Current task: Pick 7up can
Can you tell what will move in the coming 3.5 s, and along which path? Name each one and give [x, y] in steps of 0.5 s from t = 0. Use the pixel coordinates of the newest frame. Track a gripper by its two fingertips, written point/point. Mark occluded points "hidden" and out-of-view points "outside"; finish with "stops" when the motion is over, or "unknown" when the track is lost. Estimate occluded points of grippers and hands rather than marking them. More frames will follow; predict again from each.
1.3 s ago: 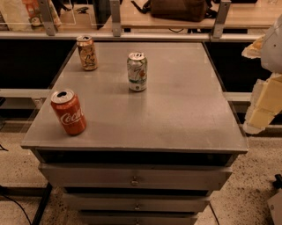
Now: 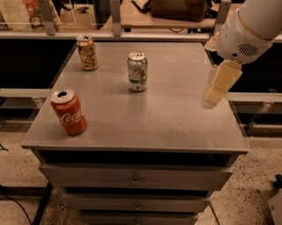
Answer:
white and green 7up can: [137, 72] [137, 72] [137, 72] [137, 72] [134, 71] [132, 71] [132, 67] [142, 58]
robot gripper: [207, 105]/[206, 47] [177, 99]/[182, 47] [153, 96]/[162, 48] [134, 95]/[145, 49] [126, 89]/[133, 54] [125, 82]/[129, 63] [126, 75]/[130, 62] [136, 66]/[139, 52]

